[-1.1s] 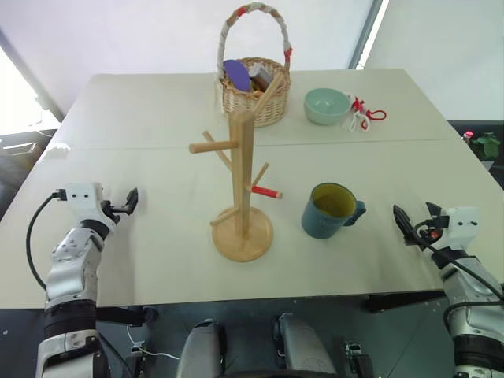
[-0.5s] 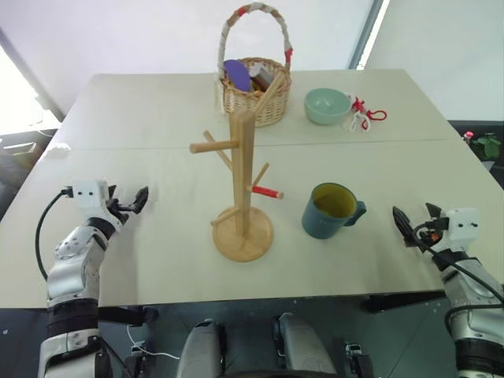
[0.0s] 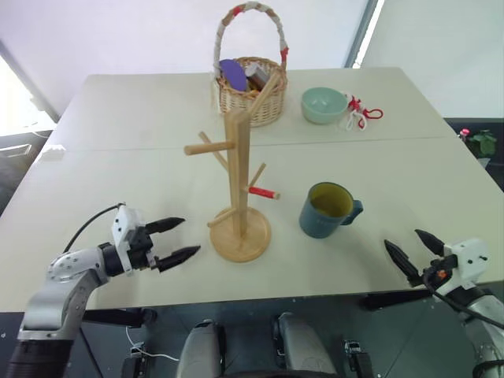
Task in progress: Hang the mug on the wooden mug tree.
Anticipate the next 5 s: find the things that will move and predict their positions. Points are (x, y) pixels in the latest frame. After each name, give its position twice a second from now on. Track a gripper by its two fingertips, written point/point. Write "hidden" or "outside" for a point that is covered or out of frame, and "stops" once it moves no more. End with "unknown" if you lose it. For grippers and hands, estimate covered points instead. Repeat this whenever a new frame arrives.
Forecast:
blue mug with yellow interior: (331, 210) (328, 210) (324, 210) (320, 210) (322, 212) (322, 221) (304, 240) (283, 232) (264, 225) (255, 221) (260, 220)
left gripper: (201, 246)/(186, 220) (207, 259)/(196, 226) (210, 263)/(199, 228) (212, 267)/(202, 230) (212, 264)/(201, 228) (210, 254)/(200, 218) (200, 231)/(195, 194) (194, 238)/(194, 198) (193, 235)/(193, 195) (195, 231)/(193, 192) (197, 222)/(190, 187)
right gripper: (384, 239)/(415, 229) (366, 234)/(396, 223) (352, 228)/(381, 216) (339, 222)/(367, 210) (335, 219)/(358, 206) (337, 218)/(344, 211) (320, 216)/(322, 207) (299, 202)/(301, 193) (280, 196)/(282, 187) (275, 193)/(279, 181) (288, 189)/(296, 169)

